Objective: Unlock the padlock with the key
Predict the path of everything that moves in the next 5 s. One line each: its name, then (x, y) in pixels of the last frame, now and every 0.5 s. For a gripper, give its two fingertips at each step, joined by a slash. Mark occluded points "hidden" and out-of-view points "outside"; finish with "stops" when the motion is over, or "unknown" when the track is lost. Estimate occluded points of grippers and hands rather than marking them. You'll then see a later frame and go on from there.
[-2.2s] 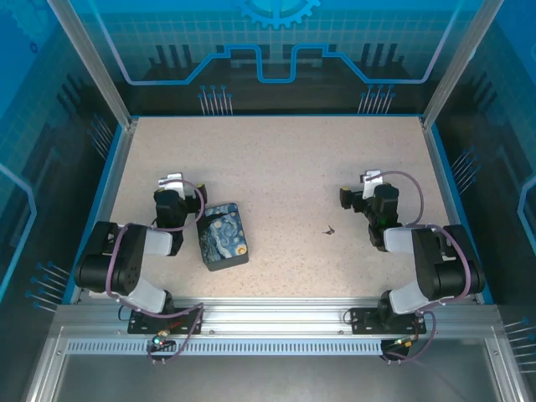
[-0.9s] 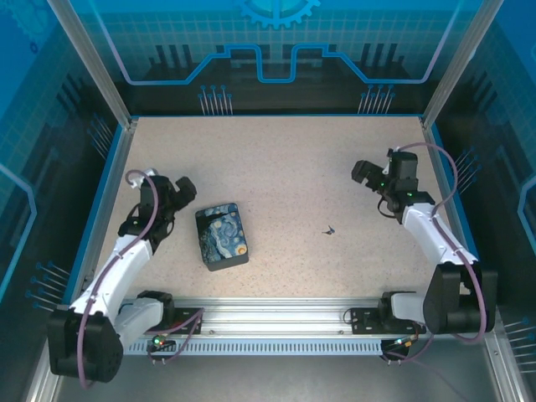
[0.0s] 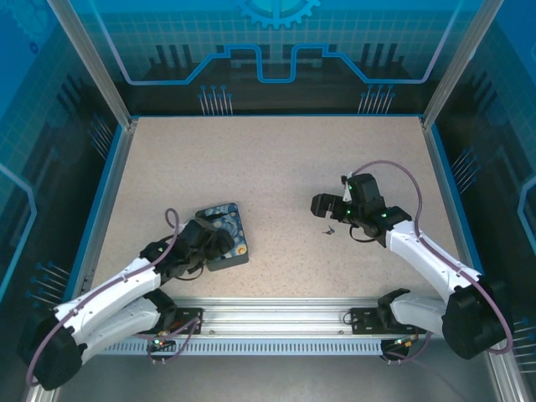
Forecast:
blue Starry Night tin box: (223, 237) (279, 211) (289, 203) (297, 196) (295, 195) (286, 196) (280, 200) stops
small blue padlock: hidden hidden hidden (281, 211) (281, 211) (279, 215) (277, 221) stops
robot's left gripper: (202, 257)/(227, 242) (261, 228)/(286, 216) (265, 200)/(289, 188) (265, 156)/(288, 146) (270, 177)/(292, 168) (260, 189)/(279, 177) (251, 205)/(267, 190) (246, 213)/(261, 197) (229, 204)/(248, 189) (232, 210)/(252, 195) (239, 210)/(258, 196)
robot's right gripper: (316, 204)/(342, 209) (319, 214)/(346, 219) (321, 215)/(347, 222) (314, 199)/(335, 213) (304, 184)/(324, 200) (296, 174)/(316, 190) (288, 180)/(307, 195) (296, 182)/(317, 197) (325, 210)/(341, 215) (325, 222)/(338, 227) (327, 226)/(338, 231)

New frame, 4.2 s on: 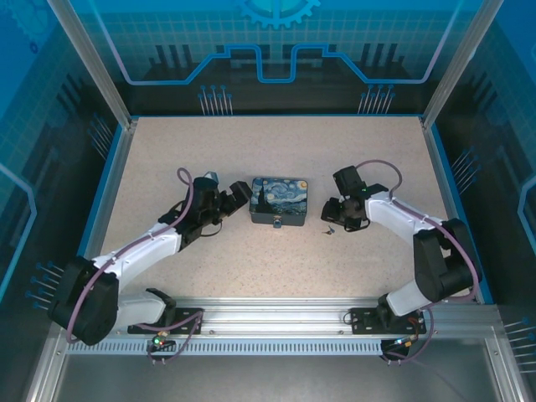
small metal keys on a ring: (329, 230) (329, 230) (329, 230) (328, 231) (324, 233) (320, 236) (314, 237) (307, 239) (305, 242) stops
robot's left gripper: (229, 206)/(249, 191) (236, 211)/(256, 196) (241, 210)/(260, 196) (245, 209)/(264, 195) (245, 209)/(264, 195) (246, 212)/(265, 198) (254, 215)/(274, 202) (256, 216)/(276, 202) (253, 216)/(273, 203) (238, 212)/(257, 197) (236, 214)/(254, 198)
robot's right gripper: (327, 217)/(340, 222) (326, 225)/(338, 229) (328, 230)/(338, 233) (329, 229)/(338, 233) (333, 230)/(333, 230) (325, 234)/(326, 234) (311, 229)/(311, 229) (304, 232)/(321, 236) (306, 244)/(321, 243) (297, 241)/(308, 238) (301, 243)/(306, 241)

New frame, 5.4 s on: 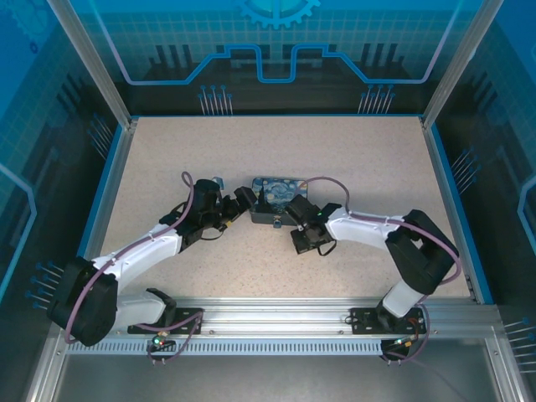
small metal keys on a ring: hidden hidden hidden (301, 252) hidden hidden hidden hidden hidden (302, 239) (303, 238)
robot's left gripper: (236, 214)/(254, 198) (254, 213)/(271, 198) (274, 215)/(288, 202) (268, 216)/(283, 203) (267, 216)/(283, 203) (267, 216)/(283, 203) (267, 216)/(283, 203) (267, 215)/(284, 202) (267, 215)/(284, 202) (277, 218)/(289, 208) (294, 223)/(303, 217)
robot's right gripper: (304, 243)/(304, 243) (300, 226)/(300, 226) (300, 229)/(301, 229) (304, 252)/(304, 252) (302, 253)/(307, 251) (299, 254)/(307, 252) (301, 254)/(307, 252) (305, 252)/(305, 252) (310, 241)/(311, 241) (304, 236)/(304, 236) (302, 235)/(302, 235)

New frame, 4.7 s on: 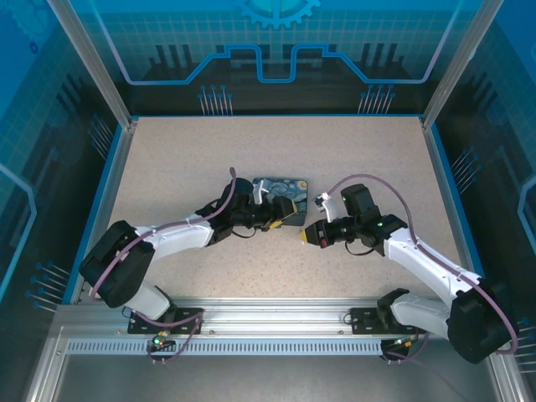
small metal keys on a ring: (302, 239) (303, 238) (304, 237) (302, 235) (302, 232) (299, 215) (296, 204) (292, 199) (288, 199) stops
robot's left gripper: (285, 219)/(296, 211) (298, 223)/(306, 218) (303, 228)/(308, 225) (305, 227)/(305, 227) (304, 223)/(304, 223) (299, 204)/(299, 204) (292, 193)/(292, 193) (287, 187)/(287, 187) stops
robot's right gripper: (302, 235)/(302, 235) (302, 235)/(302, 235) (303, 233)/(304, 233) (304, 234)/(304, 234) (315, 218)/(326, 220) (312, 206)/(319, 210) (300, 198)/(305, 204) (296, 190)/(299, 196) (288, 191)/(291, 195) (287, 193)/(289, 196) (288, 195)/(290, 198)

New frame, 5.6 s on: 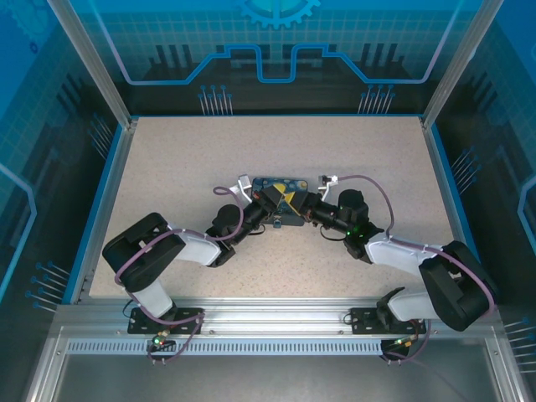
robot's right gripper: (286, 197)/(287, 199) (286, 195)/(287, 197) (287, 195)/(287, 195) (290, 196)/(290, 196) (295, 197)/(295, 197) (294, 197)/(294, 198) (293, 198)/(293, 198) (292, 197)/(293, 199) (300, 192)/(303, 198) (297, 189)/(299, 194) (294, 192)/(295, 194)

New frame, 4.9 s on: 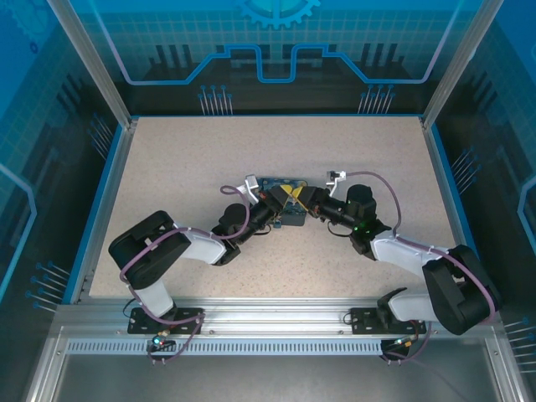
robot's left gripper: (290, 188)/(290, 188) (290, 188)/(290, 188) (290, 188)/(290, 188) (290, 188)/(290, 188) (289, 188)/(289, 187) (289, 190)/(291, 187) (264, 198)/(275, 192) (260, 234)/(282, 238) (261, 231)/(285, 239) (271, 222)/(295, 229) (279, 217)/(300, 220)
robot's right gripper: (294, 192)/(295, 195) (293, 194)/(294, 196) (294, 196)/(295, 197) (293, 195)/(294, 196) (293, 195)/(294, 195) (297, 199)/(297, 200) (304, 200)/(304, 200) (298, 192)/(299, 192) (297, 196)/(297, 196) stops

